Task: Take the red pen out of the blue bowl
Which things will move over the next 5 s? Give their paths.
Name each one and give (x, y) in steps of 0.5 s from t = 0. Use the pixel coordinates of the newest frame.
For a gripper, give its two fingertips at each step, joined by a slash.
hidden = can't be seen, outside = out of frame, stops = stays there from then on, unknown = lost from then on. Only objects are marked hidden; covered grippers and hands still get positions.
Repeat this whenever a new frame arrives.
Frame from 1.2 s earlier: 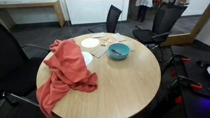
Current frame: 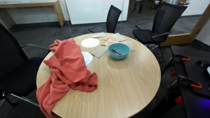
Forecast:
gripper: (157, 7)/(154, 9) (143, 15)/(139, 19) (134, 24)/(131, 29) (132, 28)/(128, 33) (131, 30)/(127, 36) (125, 38)/(121, 44) (123, 42)/(118, 48) (121, 45)/(117, 51) (120, 48)/(116, 53) (118, 51)/(116, 54) (117, 51)/(116, 52)

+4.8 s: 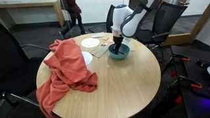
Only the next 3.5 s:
red pen: (119, 52) (118, 48) (118, 43) (121, 51) (126, 64) (127, 69) (125, 70) (125, 69)
gripper: (117, 52)/(117, 53) (116, 47)/(115, 48) (116, 43)/(115, 44) (117, 52)/(117, 53) (123, 64)/(123, 66) (124, 68)/(125, 71) (124, 64)/(126, 73) (124, 63)/(127, 74)

